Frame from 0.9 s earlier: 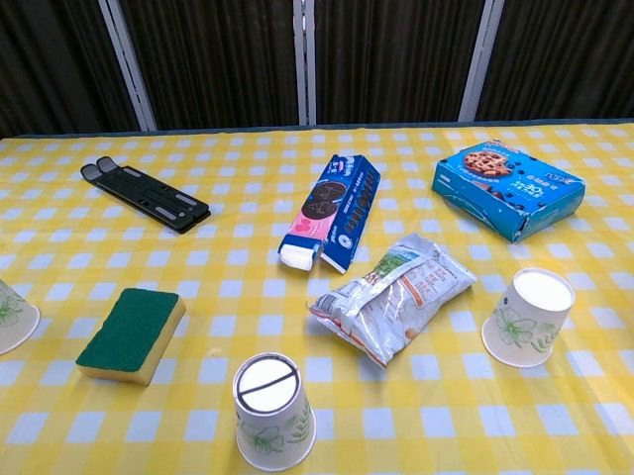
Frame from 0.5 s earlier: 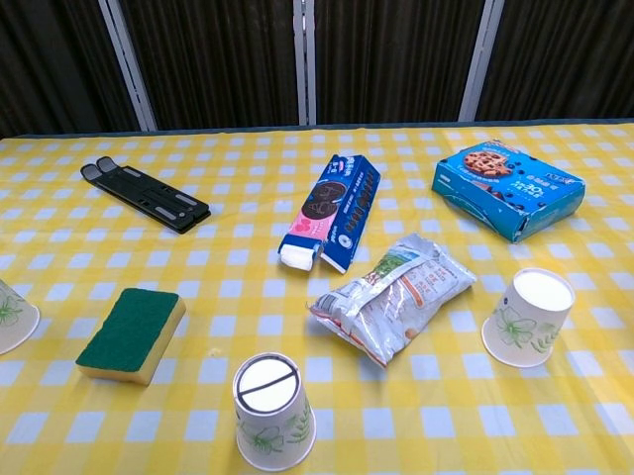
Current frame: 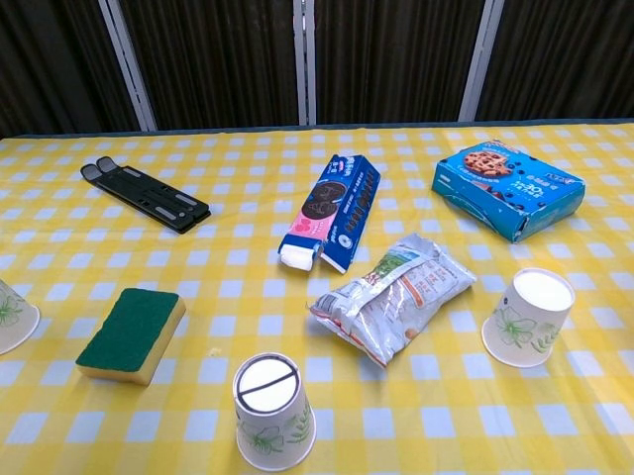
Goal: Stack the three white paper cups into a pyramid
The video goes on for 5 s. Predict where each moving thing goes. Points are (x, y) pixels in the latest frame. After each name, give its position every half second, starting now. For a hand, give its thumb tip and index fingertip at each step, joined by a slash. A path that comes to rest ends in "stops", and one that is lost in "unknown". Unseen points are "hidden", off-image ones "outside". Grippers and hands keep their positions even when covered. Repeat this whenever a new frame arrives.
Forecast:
white paper cup with green floral print: (1, 311) (1, 311) (1, 311) (3, 308) (8, 265) (102, 261) (149, 370) (151, 405) (175, 410) stops
left robot hand: outside outside outside outside outside (62, 258)/(97, 209) (103, 365)/(156, 311) (105, 400)/(160, 346) (126, 409)/(184, 349) (90, 410)/(187, 274) outside

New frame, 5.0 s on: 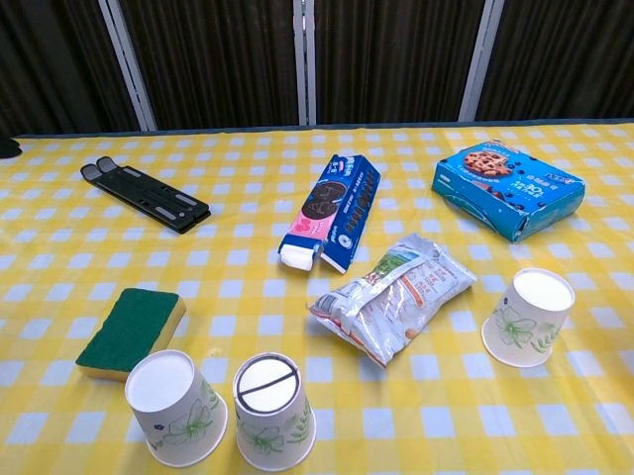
white paper cup with green floral print: (527, 318) (527, 318) (527, 318) (513, 306) (421, 266) (311, 262) (249, 292) (220, 326) (209, 341) (212, 349) (213, 349)
right robot hand: outside (592, 327)/(514, 234) (566, 322)/(511, 263) (540, 308)/(497, 266) (447, 264)/(407, 223) (336, 259)/(294, 214) (274, 287)/(230, 237) (246, 322)/(198, 268) (233, 338)/(187, 282) (234, 359)/(187, 293) (244, 351)/(184, 268)

